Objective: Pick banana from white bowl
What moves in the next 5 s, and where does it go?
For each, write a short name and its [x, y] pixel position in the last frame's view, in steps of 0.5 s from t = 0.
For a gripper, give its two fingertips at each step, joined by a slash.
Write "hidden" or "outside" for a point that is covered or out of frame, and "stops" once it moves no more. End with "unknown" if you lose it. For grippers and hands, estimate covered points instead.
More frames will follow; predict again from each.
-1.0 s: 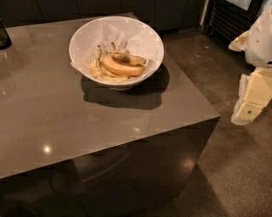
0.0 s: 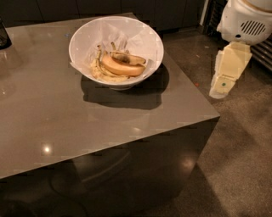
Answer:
robot gripper: [217, 96]/[221, 33] [211, 94]/[216, 31] [194, 82]/[202, 24] [177, 68]/[188, 15] [167, 60]/[180, 9] [150, 53]/[166, 9] [138, 52]/[158, 14] [129, 54]/[151, 22] [120, 56]/[144, 29] [113, 58]/[141, 35] [110, 60]/[139, 40]

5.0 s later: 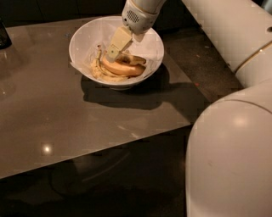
brown-spotted banana: [128, 58] [128, 58] [128, 58] [128, 58] [129, 58] [133, 55] [139, 47] [139, 41] [135, 36] [129, 35] [125, 35]
robot gripper: [110, 60]/[139, 40] [111, 63]/[140, 45] [116, 67]/[144, 51] [121, 67]/[136, 58] [124, 66]/[134, 58] [128, 63]/[136, 55] [136, 56]/[143, 47] [137, 51]/[143, 43] [133, 48]/[140, 39] [131, 49]/[137, 39] [129, 49]/[135, 39]

